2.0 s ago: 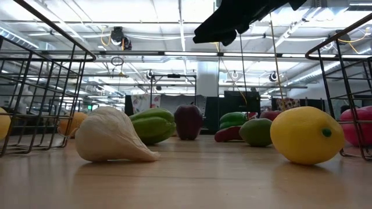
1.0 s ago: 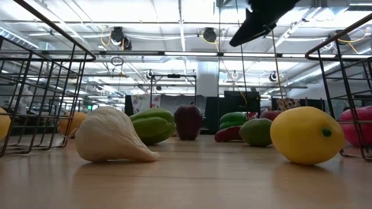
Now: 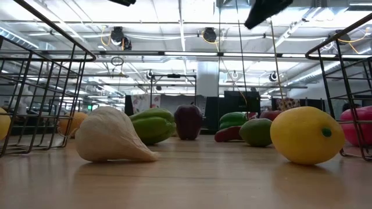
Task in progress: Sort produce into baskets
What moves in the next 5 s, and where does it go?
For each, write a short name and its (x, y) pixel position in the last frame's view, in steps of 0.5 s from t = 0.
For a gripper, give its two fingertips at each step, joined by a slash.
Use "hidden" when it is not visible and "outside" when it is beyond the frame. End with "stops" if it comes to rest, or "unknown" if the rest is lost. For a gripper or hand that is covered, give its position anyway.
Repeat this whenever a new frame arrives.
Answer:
yellow lemon: (307, 135) (307, 135) (307, 135) (320, 134) (335, 134) (292, 133) (185, 131) (149, 130) (135, 129) (122, 128) (124, 127)
white garlic bulb: (110, 137) (110, 137) (110, 137) (110, 137) (110, 137) (110, 137) (110, 137) (100, 138) (88, 138) (75, 139) (64, 140)
black wire basket: (349, 90) (349, 90) (347, 90) (349, 92) (350, 93) (340, 84) (342, 79) (343, 81) (342, 84) stops
robot's right gripper: (263, 9)/(245, 28) (322, 78)/(259, 82) (287, 74)/(239, 86) (319, 114)/(258, 121) (339, 126)/(276, 126) (273, 101)/(238, 102) (252, 70)/(225, 75) (232, 73)/(212, 72) (141, 95)/(141, 90) (126, 129)/(127, 121) (124, 141)/(125, 132)

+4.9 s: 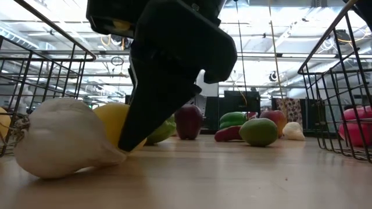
yellow lemon: (118, 128) (149, 122) (184, 59) hidden hidden (70, 12) (62, 36) (55, 61) hidden hidden hidden
robot's left gripper: (134, 0)/outside outside outside outside outside (86, 9)/(83, 0) (86, 9)/outside (86, 8)/outside (85, 8)/outside (90, 7)/outside (93, 7)/outside
robot's right gripper: (125, 143)/(126, 132) (165, 131)/(158, 125) (189, 8)/(180, 21) outside outside outside/(80, 17) (48, 19)/(67, 36) (50, 26)/(73, 46) outside/(129, 19) (224, 9)/(222, 25) (252, 53)/(251, 57)

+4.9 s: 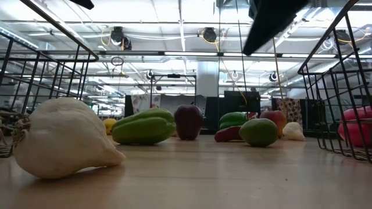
green chayote squash: (145, 127) (145, 127) (145, 127) (145, 127) (145, 127) (145, 127) (145, 127) (141, 126) (140, 126) (142, 113) (180, 65)
robot's left gripper: (93, 7)/outside (93, 7)/outside (94, 6)/outside outside outside (106, 8)/(104, 1) stops
robot's right gripper: (246, 49)/(244, 54) (292, 54)/(287, 58) (338, 55)/(329, 59) (257, 23)/(256, 27) (172, 54)/(173, 58) (150, 101)/(154, 100) (150, 113)/(156, 112) (154, 134)/(159, 129) (153, 132)/(157, 127) (155, 130)/(157, 126) (190, 77)/(185, 84)

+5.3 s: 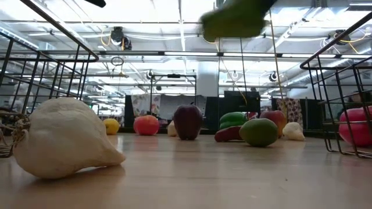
green chayote squash: (234, 21) hidden hidden (371, 70) (367, 97) hidden hidden hidden hidden hidden hidden
robot's left gripper: (105, 6)/outside (106, 6)/outside (109, 5)/outside (113, 4)/outside (116, 3)/outside (144, 3)/outside (171, 33)/(177, 29) (189, 76)/(198, 73) (190, 96)/(201, 96) (185, 93)/(197, 94) (183, 99)/(197, 101)
robot's right gripper: (261, 12)/(243, 38) outside outside outside outside outside/(333, 13) outside outside stops

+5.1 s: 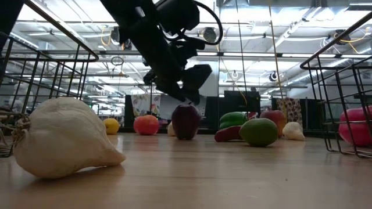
dark red apple: (186, 122) (185, 122) (185, 122) (185, 122) (185, 122) (185, 122) (189, 111) (182, 80) (133, 22) (87, 36) (41, 51)
robot's left gripper: (184, 99)/(197, 101) (182, 98)/(196, 101) (184, 100)/(195, 101) (186, 100)/(193, 101) (189, 100)/(191, 101) (191, 101)/(191, 101) (194, 92)/(194, 92) (187, 54)/(187, 54) outside outside (48, 4)/(47, 3)

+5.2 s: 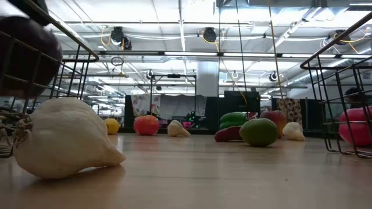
dark red apple: (23, 57) (16, 88) (7, 108) (13, 110) stops
robot's left gripper: (46, 23)/(45, 23) (55, 48)/(49, 46) (65, 23)/(55, 15) outside outside (156, 3)/(158, 2) (156, 4)/(157, 2) (156, 4)/(157, 2) (156, 4)/(158, 2) (156, 4)/(158, 2) (134, 6)/outside
robot's right gripper: outside outside outside outside (252, 43)/(257, 32) (248, 73)/(256, 68) (259, 102)/(273, 100) (268, 110)/(277, 108) (267, 108)/(272, 107) (269, 112)/(269, 112) (260, 108)/(260, 108)

